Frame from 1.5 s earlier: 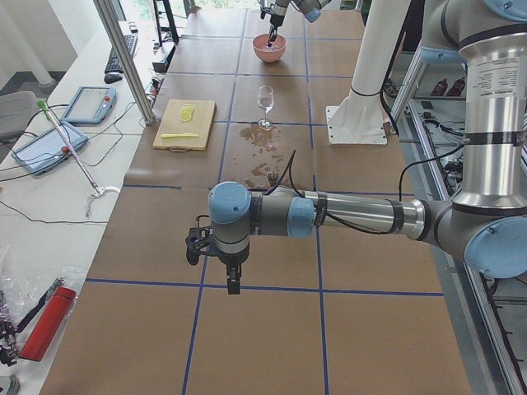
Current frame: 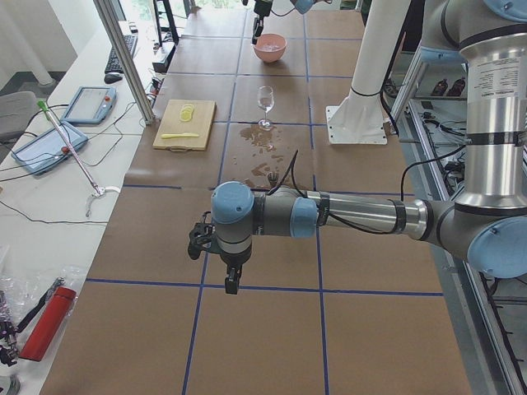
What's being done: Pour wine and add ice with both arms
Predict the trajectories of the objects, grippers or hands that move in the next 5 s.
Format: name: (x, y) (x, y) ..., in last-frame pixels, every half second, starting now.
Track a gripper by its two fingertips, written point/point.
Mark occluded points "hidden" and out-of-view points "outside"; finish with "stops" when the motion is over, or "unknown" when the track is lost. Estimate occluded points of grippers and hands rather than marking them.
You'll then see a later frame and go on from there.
clear ice cube: (254, 44) (259, 61) (264, 79) (265, 89) (266, 96) (266, 104) stops
robot's right gripper: (254, 45)/(253, 44) (261, 64)/(261, 63) (262, 79)/(262, 78) (265, 84)/(264, 82) (266, 87)/(265, 78) (263, 83)/(262, 73) (247, 64)/(245, 54) (240, 38)/(235, 29) (251, 16)/(247, 7) (266, 13)/(264, 4) (275, 10)/(273, 3)

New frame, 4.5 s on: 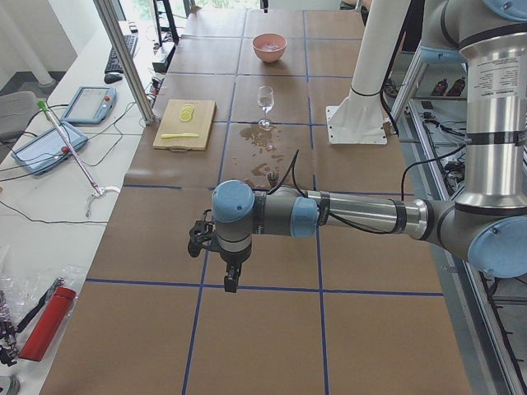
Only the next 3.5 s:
robot's right gripper: (266, 13)/(264, 4) (276, 10)/(274, 3) (281, 10)/(279, 3) stops

